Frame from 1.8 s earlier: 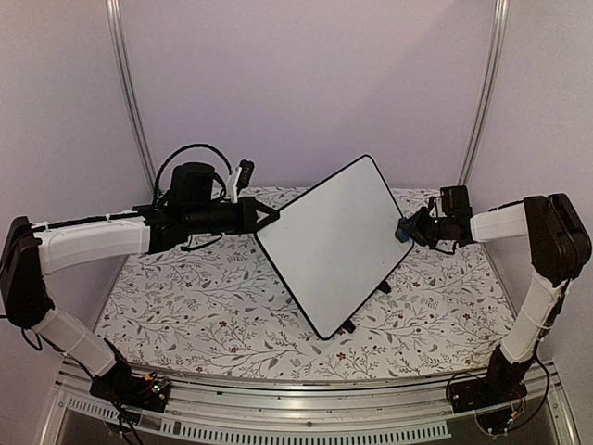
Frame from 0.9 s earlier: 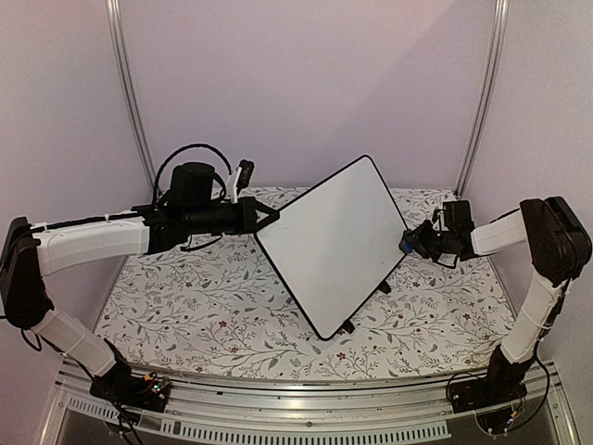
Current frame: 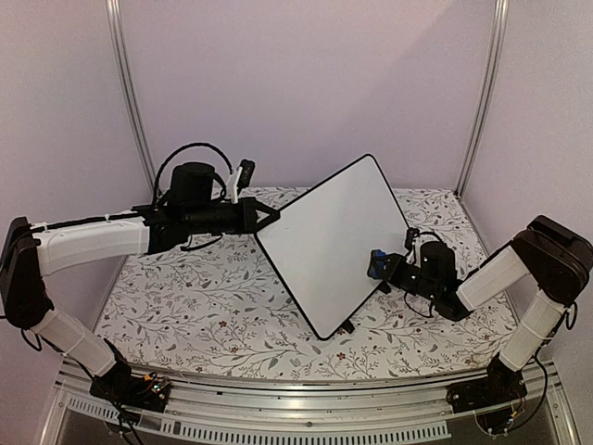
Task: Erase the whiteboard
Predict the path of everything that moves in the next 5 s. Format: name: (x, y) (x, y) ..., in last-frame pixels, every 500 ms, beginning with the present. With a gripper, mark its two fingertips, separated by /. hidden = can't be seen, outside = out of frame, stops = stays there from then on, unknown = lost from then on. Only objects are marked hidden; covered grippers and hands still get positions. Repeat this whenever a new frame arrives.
blue eraser: (376, 264) (389, 255) (377, 256) (359, 269) (359, 287) (371, 304) (378, 324) (394, 314) (393, 301) stops
robot's right gripper: (372, 261)/(377, 264) (392, 256)/(396, 261) (381, 247)/(386, 251) (346, 272)/(353, 273) (353, 303)/(359, 301) (366, 302)/(380, 299) (373, 326)/(397, 325) (383, 315)/(411, 317) (405, 296)/(433, 299) (393, 293)/(419, 292) (382, 288)/(406, 286)

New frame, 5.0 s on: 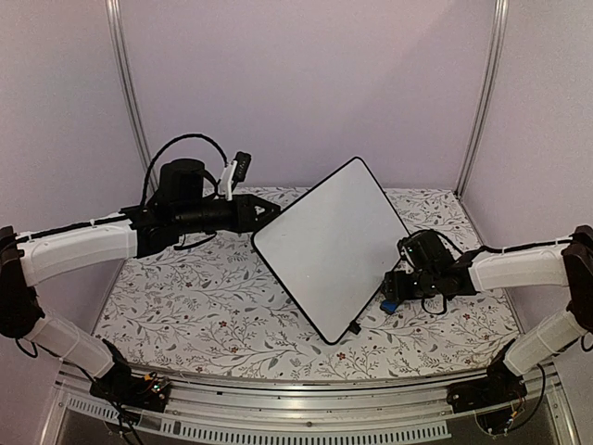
black-framed whiteboard: (335, 247) (335, 247) (335, 247) (335, 247) (335, 247) (335, 247) (335, 247) (335, 247) (335, 247) (335, 245) (337, 231)
robot's left gripper: (272, 209)/(279, 210) (248, 189)/(271, 190) (191, 190)/(221, 188) (174, 218)/(207, 223) (170, 219)/(204, 229) (170, 223)/(203, 235) (168, 222)/(202, 232) (160, 219)/(194, 226) (153, 216)/(188, 222) (150, 216)/(184, 221) (148, 215)/(183, 219)
robot's right gripper: (382, 288)/(407, 287) (391, 251)/(424, 250) (423, 226)/(460, 224) (451, 227)/(488, 229) (453, 226)/(491, 228) (457, 225)/(494, 228) (393, 265)/(422, 255) (363, 323)/(382, 309) (356, 333)/(372, 322) (348, 332)/(350, 331) (306, 310)/(309, 309)

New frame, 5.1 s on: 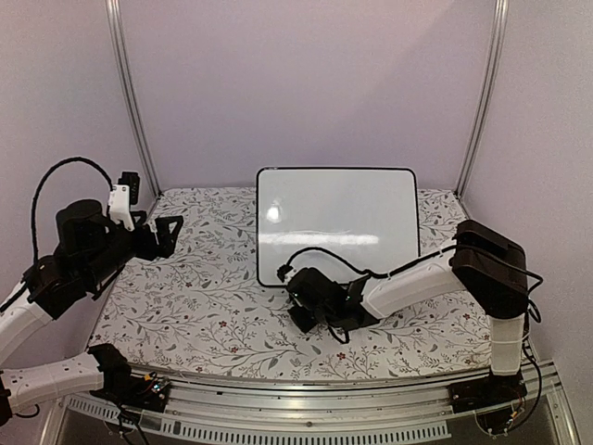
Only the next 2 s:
robot's left gripper: (147, 215)/(182, 219) (146, 214)/(180, 218) (150, 215)/(184, 220) (160, 219)/(193, 227) (171, 225)/(201, 236)
robot's right gripper: (297, 305)/(299, 304) (284, 308)/(295, 299) (309, 266)/(343, 240) (408, 217)/(446, 207) (448, 215)/(487, 209)

